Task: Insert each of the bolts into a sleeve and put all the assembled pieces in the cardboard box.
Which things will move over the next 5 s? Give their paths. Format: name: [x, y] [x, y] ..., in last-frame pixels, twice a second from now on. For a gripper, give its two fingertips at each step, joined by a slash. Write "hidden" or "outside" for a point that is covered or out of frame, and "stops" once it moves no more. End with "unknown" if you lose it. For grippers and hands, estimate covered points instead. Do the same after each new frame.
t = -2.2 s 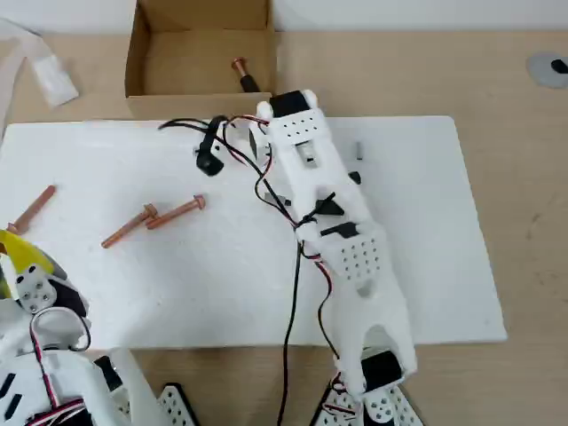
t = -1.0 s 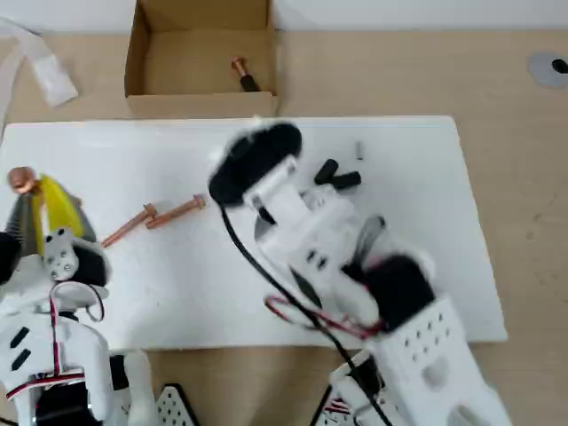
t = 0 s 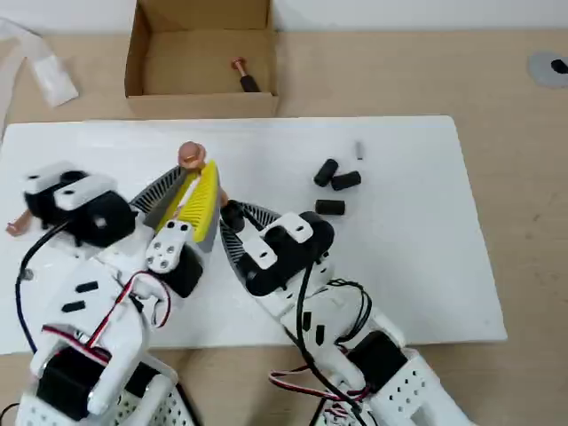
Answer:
copper bolt: [206, 176] [214, 183] [213, 182] [217, 184] [220, 195] [226, 207] [235, 190] [240, 122] hidden hidden [238, 70]
left gripper: [191, 164]/[212, 161] [200, 171]/[219, 169] [199, 168]/[219, 166] [204, 172]/[222, 170] [207, 183]/[226, 181] [199, 206]/[223, 208] [167, 220]/[197, 223] [97, 201]/[128, 195] [79, 204]/[109, 197] [83, 208]/[112, 201] [80, 214]/[117, 204]
right gripper: [223, 217]/[239, 203] [224, 219]/[239, 203] [224, 219]/[239, 203] [225, 220]/[240, 204] [224, 222]/[239, 207] [223, 222]/[240, 208] [225, 197]/[245, 184] [228, 112]/[247, 103] [223, 65]/[240, 60] [235, 84]/[251, 79] [233, 88]/[254, 81]

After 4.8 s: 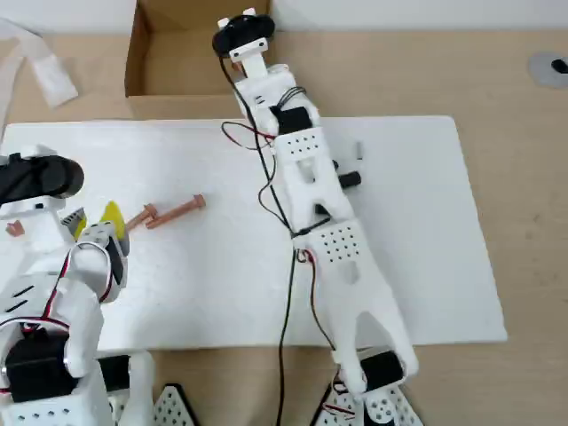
copper bolt: [130, 225] [130, 225] [130, 225] [130, 225] [130, 225] hidden hidden hidden hidden [69, 193] hidden
left gripper: [83, 208]/[112, 201] [78, 221]/[122, 208] [100, 226]/[135, 238] [110, 220]/[135, 231] [120, 214]/[136, 225] [126, 215]/[139, 224] [127, 215]/[138, 221] [105, 208]/[118, 211] [83, 201]/[99, 200] [67, 201]/[85, 198] [60, 211]/[79, 208]
right gripper: [233, 89]/[249, 83] [233, 87]/[260, 79] [260, 85]/[288, 75] [307, 83]/[335, 78] [353, 82]/[382, 80] [353, 82]/[382, 80] [351, 90]/[379, 87] [342, 133]/[366, 121] [332, 175]/[352, 156] [326, 203]/[343, 180] [324, 208]/[339, 188]

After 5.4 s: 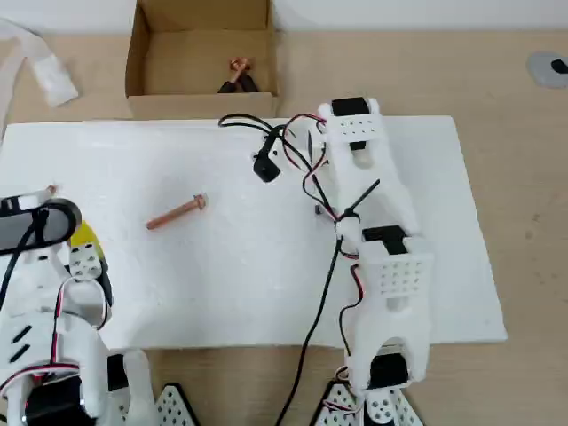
copper bolt: hidden hidden [58, 222] [48, 221] [69, 185] [144, 172] [195, 201] [197, 196] [205, 190] [214, 185] [221, 178]
black sleeve: [330, 207] hidden hidden hidden hidden [255, 202] [241, 211] [241, 211] [241, 207] [240, 202] [242, 202]
left gripper: [55, 219]/[75, 216] [54, 223]/[73, 219] [51, 224]/[69, 219] [35, 220]/[50, 214] [46, 179]/[64, 170] [120, 163]/[142, 156] [175, 183]/[200, 182] [174, 176]/[198, 173] [184, 170]/[207, 168] [193, 165]/[217, 163] [203, 159]/[225, 156]
right gripper: [322, 213]/[335, 194] [324, 207]/[335, 190] [298, 210]/[309, 195] [295, 193]/[308, 180] [271, 192]/[286, 182] [248, 210]/[264, 198] [234, 219]/[251, 206] [234, 219]/[251, 206] [233, 216]/[250, 202] [231, 212]/[249, 199] [232, 211]/[251, 198]

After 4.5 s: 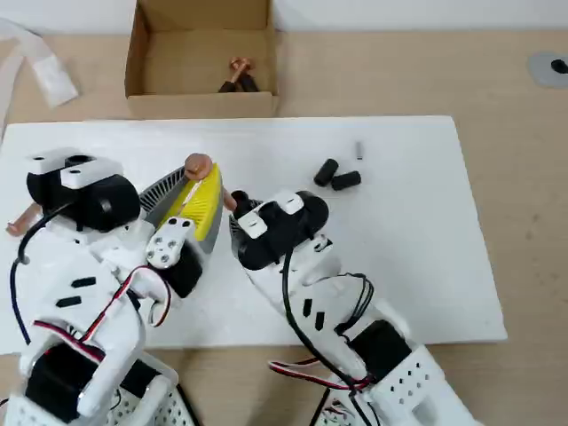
copper bolt: [214, 185] [221, 178] [227, 176] [232, 179] [231, 178] [230, 177] [236, 187] [257, 158] hidden hidden hidden
black sleeve: [240, 202] [242, 202] [243, 202] [244, 202] [244, 202] [244, 202] [239, 197] [258, 166] hidden hidden hidden
left gripper: [193, 165]/[217, 163] [203, 159]/[225, 156] [210, 156]/[231, 154] [215, 161]/[236, 159] [217, 168]/[238, 165] [210, 179]/[240, 182] [169, 193]/[205, 197] [113, 165]/[148, 159] [98, 176]/[131, 169] [78, 201]/[111, 193] [78, 201]/[110, 194]
right gripper: [231, 212]/[249, 199] [232, 211]/[251, 198] [234, 211]/[252, 199] [235, 211]/[253, 199] [235, 211]/[253, 199] [235, 211]/[253, 199] [227, 198]/[249, 183] [245, 167]/[267, 156] [225, 59]/[246, 51] [240, 80]/[258, 75] [233, 89]/[253, 83]

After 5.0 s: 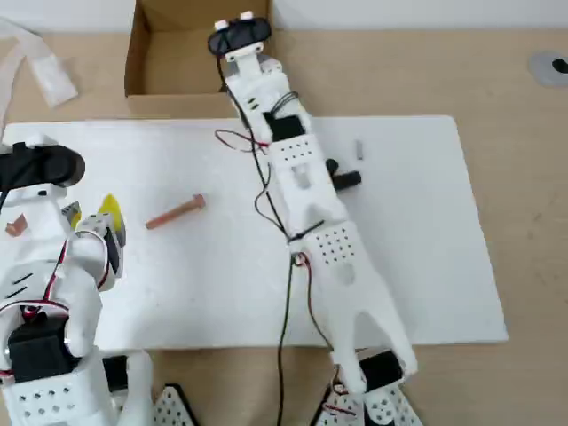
copper bolt: [177, 211] [177, 211] [177, 211] [177, 211] [177, 211] hidden hidden [123, 172] [84, 209] [79, 222] [80, 222]
black sleeve: [326, 172] [326, 172] [326, 172] [326, 172] [326, 172] [326, 172] [326, 172] [326, 172] [325, 171] [311, 165] [308, 163]
left gripper: [78, 201]/[110, 194] [115, 204]/[140, 207] [152, 207]/[170, 220] [165, 208]/[179, 223] [173, 208]/[184, 224] [176, 198]/[187, 211] [179, 185]/[191, 195] [122, 177]/[141, 183] [77, 202]/[96, 199] [71, 222]/[90, 218] [72, 225]/[92, 222]
right gripper: [233, 89]/[253, 83] [284, 84]/[308, 79] [334, 79]/[363, 76] [405, 87]/[436, 89] [482, 97]/[512, 106] [463, 103]/[492, 110] [421, 108]/[449, 111] [343, 204]/[360, 177] [334, 200]/[347, 171] [330, 197]/[340, 169] [328, 185]/[339, 158]

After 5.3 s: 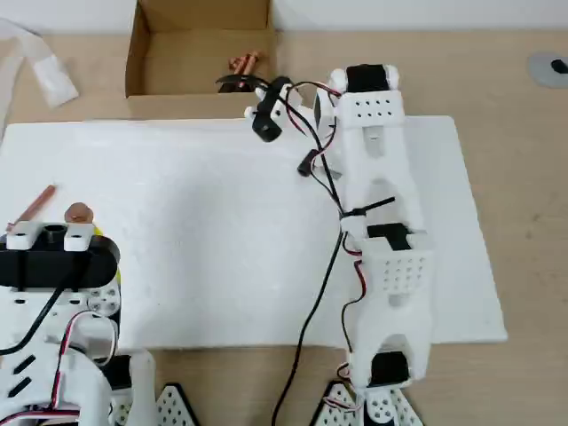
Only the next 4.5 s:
copper bolt: [81, 222] [81, 222] [81, 223] [75, 225] [67, 227] [67, 227] [66, 227] [66, 227] hidden [152, 162]
black sleeve: [308, 162] [308, 162] hidden hidden hidden hidden hidden [288, 176] hidden [280, 207]
left gripper: [73, 225]/[92, 222] [73, 225]/[92, 222] [73, 225]/[92, 223] [68, 228]/[87, 225] [60, 231]/[80, 227] [59, 231]/[79, 227] [59, 231]/[78, 227] [42, 220]/[56, 216] [0, 193]/[1, 187] [101, 168]/[116, 162]
right gripper: [327, 177]/[339, 150] [298, 168]/[327, 150] [271, 161]/[317, 153] [270, 158]/[318, 156] [274, 161]/[318, 159] [276, 168]/[311, 164] [278, 175]/[304, 169] [278, 168]/[300, 161] [277, 138]/[299, 131] [273, 194]/[294, 183]

